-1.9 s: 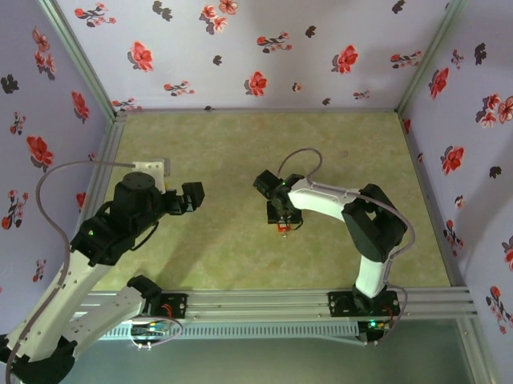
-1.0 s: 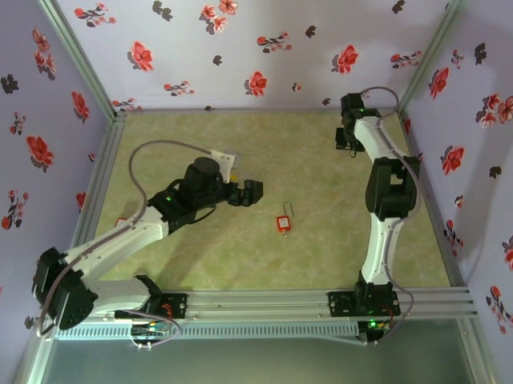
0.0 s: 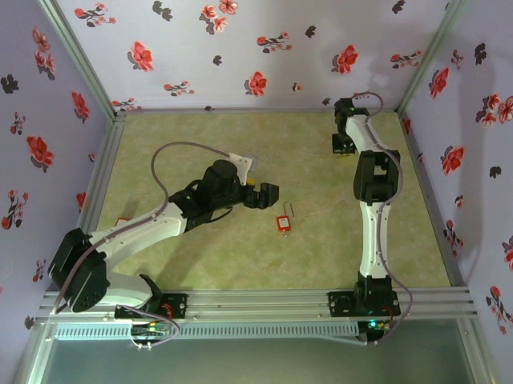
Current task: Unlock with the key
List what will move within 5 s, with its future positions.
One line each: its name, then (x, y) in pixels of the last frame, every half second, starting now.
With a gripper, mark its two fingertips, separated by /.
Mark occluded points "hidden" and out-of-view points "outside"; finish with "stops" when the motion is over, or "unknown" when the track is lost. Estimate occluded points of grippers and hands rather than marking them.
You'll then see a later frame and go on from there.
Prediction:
small metal key with ring: (345, 154) hidden hidden (285, 166) (284, 168) (282, 170) (280, 173) (276, 163) (277, 159) (280, 166) (283, 175)
robot's left gripper: (255, 182)/(278, 188) (261, 168)/(281, 160) (295, 169)/(300, 147) (297, 169)/(297, 148) (284, 163)/(283, 153) (281, 160)/(281, 159) (278, 161)/(278, 160) (275, 145)/(275, 145) (280, 145)/(280, 145) (281, 146)/(282, 145) (228, 154)/(240, 138)
robot's right gripper: (347, 153)/(347, 153) (348, 144)/(348, 144) (300, 157)/(300, 157) (286, 162)/(286, 162) (287, 167)/(287, 167) (285, 170)/(285, 170) (284, 171)/(287, 173) (280, 158)/(280, 167) (277, 161)/(277, 166) (277, 162)/(277, 162) (282, 173)/(282, 173)

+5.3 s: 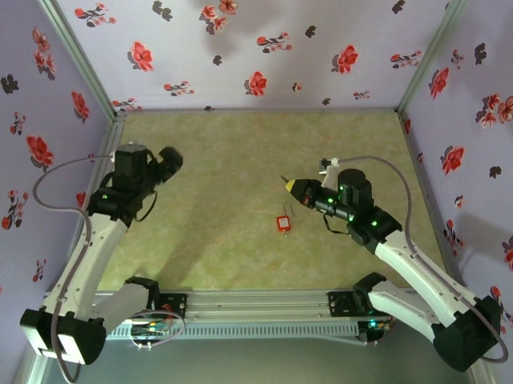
red padlock with steel shackle: hidden (120, 229) (120, 229) (120, 229) (125, 228) (132, 226) (136, 224) (137, 224) (137, 224) (136, 223) (255, 184)
small metal key with ring: (285, 181) (287, 193) (288, 197) (287, 198) (286, 198) (287, 199) (288, 200) (289, 200) (289, 200) (301, 199) (312, 198)
robot's left gripper: (153, 175)/(175, 155) (122, 239)/(143, 216) (114, 236)/(135, 214) (108, 229)/(132, 216) (119, 229)/(137, 221) (129, 225)/(143, 218) (131, 224)/(141, 219) (130, 224)/(146, 215) (131, 223)/(144, 217) (137, 219)/(147, 216) (254, 180)/(257, 190)
robot's right gripper: (289, 185)/(289, 186) (291, 198)/(291, 198) (292, 201)/(292, 201) (289, 203)/(290, 203) (289, 201)/(289, 202) (290, 202)/(290, 202) (292, 203)/(292, 203) (292, 203)/(292, 203) (292, 203)/(292, 203) (296, 204)/(296, 204) (316, 200)/(316, 200)

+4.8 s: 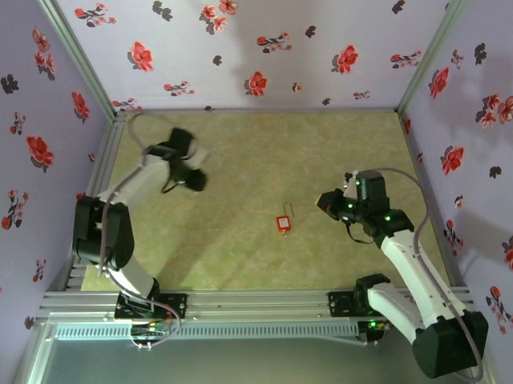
red padlock with steel shackle: hidden (264, 194) hidden hidden hidden hidden hidden hidden hidden hidden (269, 216)
small metal key with ring: (316, 198) (305, 202) hidden hidden hidden hidden hidden hidden hidden hidden hidden
robot's left gripper: (192, 182)/(201, 185) (269, 188)/(268, 199) (280, 198)/(277, 209) (279, 199)/(276, 210) (279, 201)/(276, 212) (279, 202)/(276, 214) (278, 206)/(275, 217) (273, 209)/(271, 220) (277, 211)/(274, 222) (275, 210)/(273, 221) (272, 216)/(272, 227)
robot's right gripper: (317, 202)/(317, 202) (311, 203)/(311, 203) (295, 212)/(295, 212) (294, 213)/(294, 213) (292, 214)/(292, 214) (291, 214)/(291, 214) (290, 217)/(290, 217) (285, 220)/(285, 220) (288, 220)/(288, 220) (284, 218)/(285, 218) (283, 218)/(283, 218)

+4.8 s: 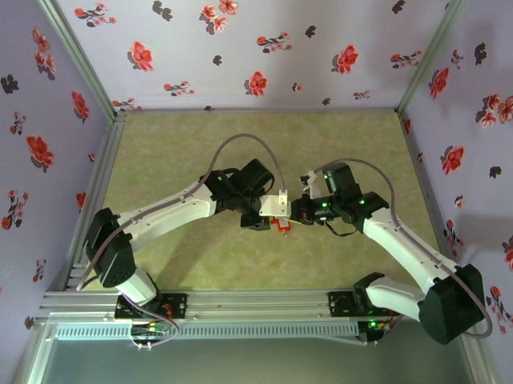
red padlock with steel shackle: (269, 215) (270, 217) (271, 218) (276, 215) (280, 213) stops
robot's left gripper: (272, 213)/(271, 224) (271, 213)/(271, 224) (272, 217)/(273, 227) (278, 216)/(279, 226) (284, 216)/(285, 226) (285, 216)/(286, 227) (284, 217)/(285, 228) (284, 217)/(284, 228) (284, 217)/(284, 228) (281, 218)/(282, 228) (279, 213)/(281, 224)
robot's right gripper: (282, 216)/(282, 216) (280, 216)/(280, 216) (281, 215)/(281, 215) (284, 213)/(285, 213) (289, 212)/(292, 213) (293, 213)/(299, 217) (298, 212)/(304, 217) (299, 217)/(302, 220) (299, 217)/(300, 219) (295, 220)/(295, 220) (289, 217)/(289, 217)

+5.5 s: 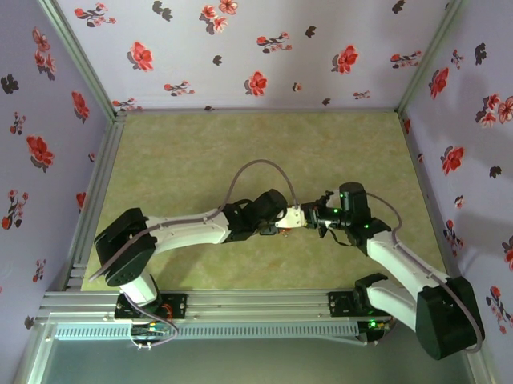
red padlock with steel shackle: (289, 214) (278, 201) (277, 148) (281, 168) (280, 169) (270, 166) (258, 164) (251, 172) (249, 191) (251, 221) (252, 235)
small metal key with ring: hidden (293, 200) (276, 133) (279, 151) (278, 155) (267, 148) (257, 144) (255, 158) (254, 166) hidden (269, 229)
robot's left gripper: (283, 206)/(284, 217) (278, 193)/(281, 204) (275, 148)/(284, 150) (279, 167)/(288, 165) (279, 169)/(288, 168) (271, 175)/(280, 173) (250, 159)/(260, 159) (243, 172)/(253, 174) (239, 184)/(248, 188) (253, 215)/(260, 222) (245, 224)/(257, 241)
robot's right gripper: (293, 213)/(293, 213) (313, 196)/(313, 213) (307, 199)/(315, 211) (287, 191)/(298, 194) (283, 186)/(283, 186) (277, 199)/(278, 199) (293, 198)/(312, 207) (270, 203)/(277, 208) (293, 195)/(303, 202) (312, 204)/(324, 213) (308, 202)/(325, 214)

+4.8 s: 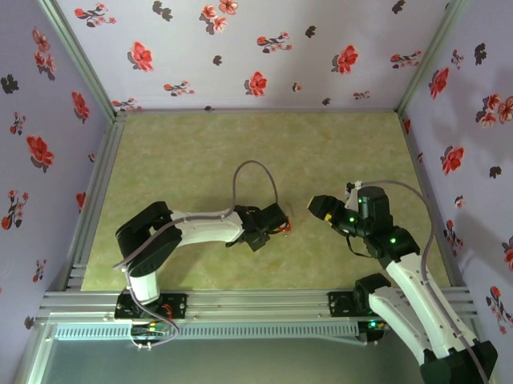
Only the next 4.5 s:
red padlock with steel shackle: (252, 234) (253, 235) (251, 234) (251, 232) (252, 227) (253, 222) stops
small metal key with ring: (269, 229) (269, 229) hidden hidden hidden (262, 236) (258, 237) stops
robot's left gripper: (252, 225)/(259, 235) (225, 204)/(249, 225) (182, 186)/(213, 190) (176, 187)/(206, 191) (171, 186)/(203, 190) (166, 185)/(198, 189) (163, 186)/(195, 190) (147, 186)/(181, 186) (132, 197)/(162, 190) (134, 193)/(163, 188)
robot's right gripper: (310, 203)/(324, 214) (296, 203)/(320, 208) (258, 239)/(263, 213) (257, 246)/(256, 223) (256, 242)/(256, 232) (250, 227)/(257, 223) (248, 223)/(260, 223) (278, 178)/(308, 181) (370, 184)/(400, 196) (357, 195)/(385, 204)

